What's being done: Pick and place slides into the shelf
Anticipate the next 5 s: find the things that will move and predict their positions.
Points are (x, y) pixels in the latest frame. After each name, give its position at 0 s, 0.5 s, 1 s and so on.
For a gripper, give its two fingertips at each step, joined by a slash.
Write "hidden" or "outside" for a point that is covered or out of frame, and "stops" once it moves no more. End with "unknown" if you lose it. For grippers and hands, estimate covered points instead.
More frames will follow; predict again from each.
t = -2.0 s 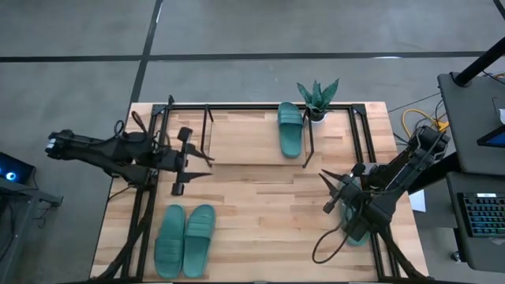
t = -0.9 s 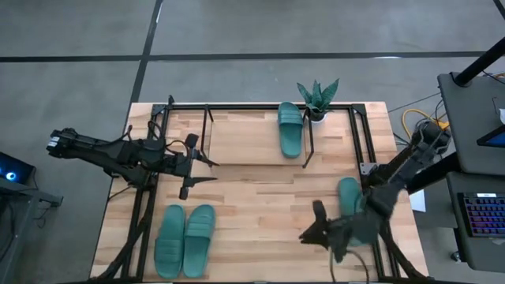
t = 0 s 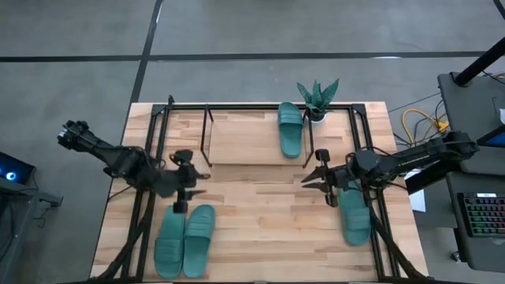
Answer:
teal slide sandal: (199, 241) (199, 241) (199, 241) (199, 241) (199, 241) (199, 241) (199, 240) (198, 238) (198, 237) (201, 235) (208, 226)
robot's left gripper: (207, 180)/(206, 191) (209, 213)/(209, 223) (188, 223)/(190, 232) (195, 225)/(196, 235) (199, 234)/(200, 244) (200, 235)/(201, 245) (198, 229)/(199, 238) (198, 226)/(199, 234) (199, 229)/(199, 229) (201, 221)/(201, 221) (214, 213)/(214, 213)

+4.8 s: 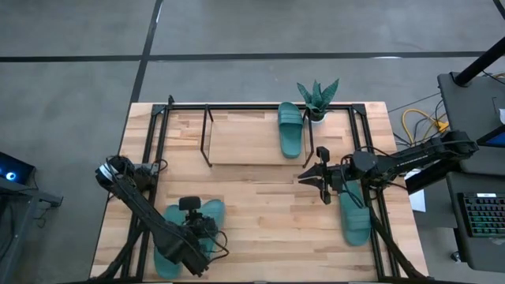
teal slide sandal: (204, 234) (215, 214) (229, 194) (242, 166) (249, 144) (253, 129) (257, 118) (257, 111) (260, 114) (261, 118) (266, 118)
robot's left gripper: (207, 220)/(207, 220) (220, 200)/(220, 200) (229, 177)/(229, 177) (240, 148)/(240, 148) (241, 125)/(241, 125) (248, 109)/(248, 109) (252, 100)/(252, 100) (253, 96)/(253, 96) (256, 100)/(256, 100) (257, 103)/(257, 103) (262, 104)/(262, 104)

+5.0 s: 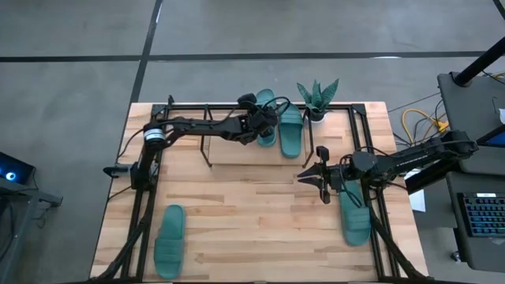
robot's left gripper: (262, 104)/(262, 104) (262, 106)/(262, 106) (265, 109)/(265, 109) (262, 109)/(262, 109) (264, 111)/(264, 111) (266, 113)/(268, 116) (270, 117)/(273, 124) (274, 117)/(277, 125) (272, 140)/(271, 145) (233, 159)/(233, 160) (201, 155)/(201, 155)
robot's right gripper: (297, 180)/(297, 177) (297, 180)/(297, 177) (297, 180)/(297, 177) (297, 180)/(297, 177) (297, 180)/(297, 177) (297, 180)/(297, 177) (297, 180)/(297, 177) (297, 180)/(297, 177) (297, 180)/(297, 177) (297, 177)/(297, 175) (292, 159)/(293, 156)

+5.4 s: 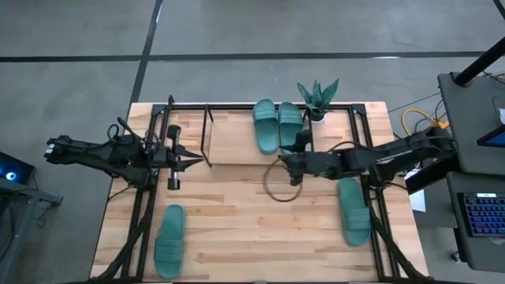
robot's right gripper: (278, 154)/(279, 147) (282, 147)/(282, 141) (286, 128)/(287, 122) (282, 128)/(282, 122) (286, 122)/(286, 116) (287, 120)/(287, 119) (288, 118)/(288, 118) (290, 115)/(290, 115) (291, 114)/(291, 114) (291, 115)/(291, 115) (290, 119)/(289, 116)

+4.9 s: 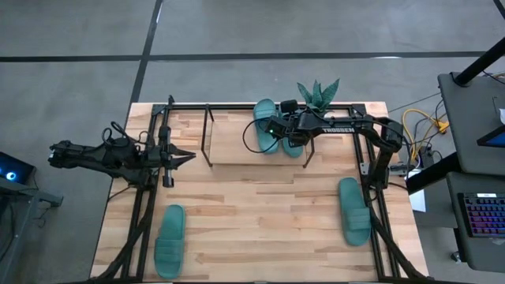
robot's right gripper: (290, 119)/(289, 117) (291, 122)/(290, 115) (284, 128)/(284, 120) (268, 127)/(267, 120) (267, 123)/(267, 116) (267, 121)/(266, 114) (268, 120)/(267, 113) (268, 119)/(267, 112) (267, 114)/(267, 112) (269, 111)/(269, 111) (271, 112)/(271, 112)

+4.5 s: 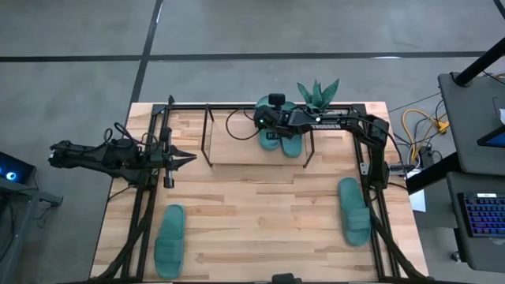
robot's right gripper: (269, 111)/(269, 111) (271, 112)/(271, 112) (272, 114)/(272, 114) (270, 112)/(270, 112) (271, 112)/(271, 112) (272, 116)/(272, 115) (271, 118)/(271, 117) (273, 118)/(273, 118) (273, 121)/(273, 116) (271, 123)/(271, 118) (265, 150)/(266, 146)

